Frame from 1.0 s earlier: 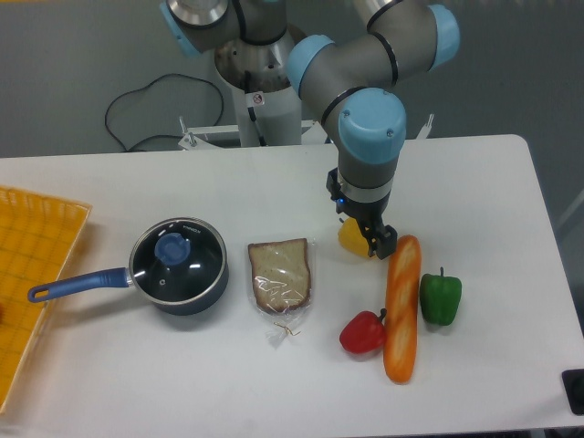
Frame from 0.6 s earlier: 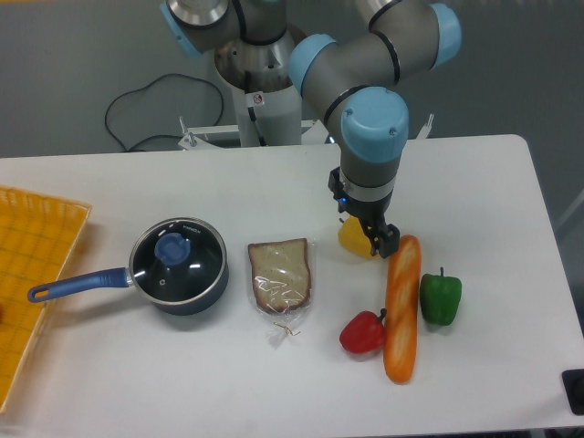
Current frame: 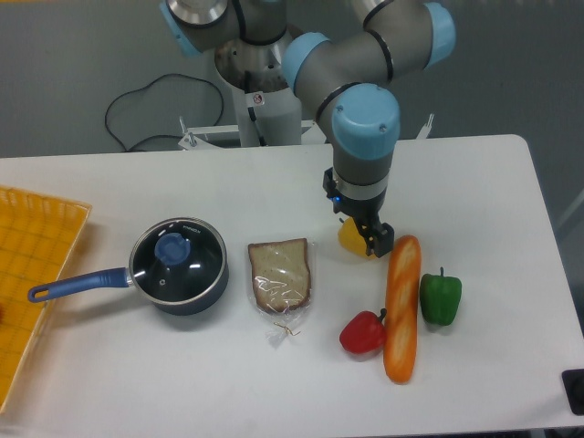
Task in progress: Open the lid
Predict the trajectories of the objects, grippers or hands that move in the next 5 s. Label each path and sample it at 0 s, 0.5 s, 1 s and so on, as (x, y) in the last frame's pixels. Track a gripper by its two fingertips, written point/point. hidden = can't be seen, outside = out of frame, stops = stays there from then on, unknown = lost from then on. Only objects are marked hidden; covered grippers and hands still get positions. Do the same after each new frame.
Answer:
gripper: (376, 252)/(345, 213) (338, 236)/(309, 198) (279, 242)/(247, 207) (233, 235)/(199, 204) (220, 237)/(178, 212) (204, 245)/(164, 221) (198, 251)/(158, 227) (197, 256)/(158, 232) (196, 262)/(157, 238) (195, 263)/(157, 239) (192, 262)/(161, 242)

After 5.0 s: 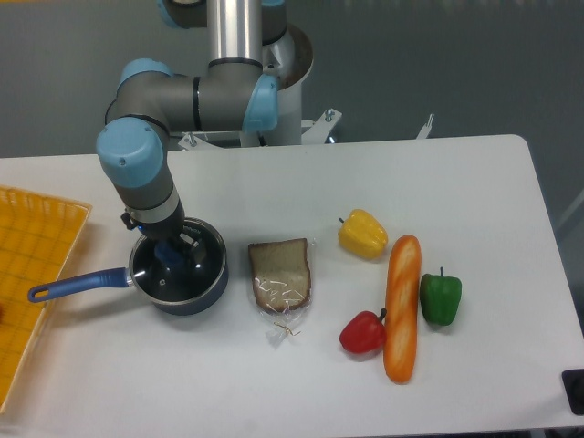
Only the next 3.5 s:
glass lid with blue knob: (178, 261) (179, 261) (178, 261) (187, 263) (208, 257) (235, 254) (266, 252) (287, 247)
gripper: (192, 262)/(161, 242) (188, 260)/(166, 246) (186, 259)/(167, 246) (194, 261)/(175, 249) (219, 254)/(198, 242) (244, 251)/(224, 238) (278, 251)/(256, 237) (306, 244)/(285, 229)

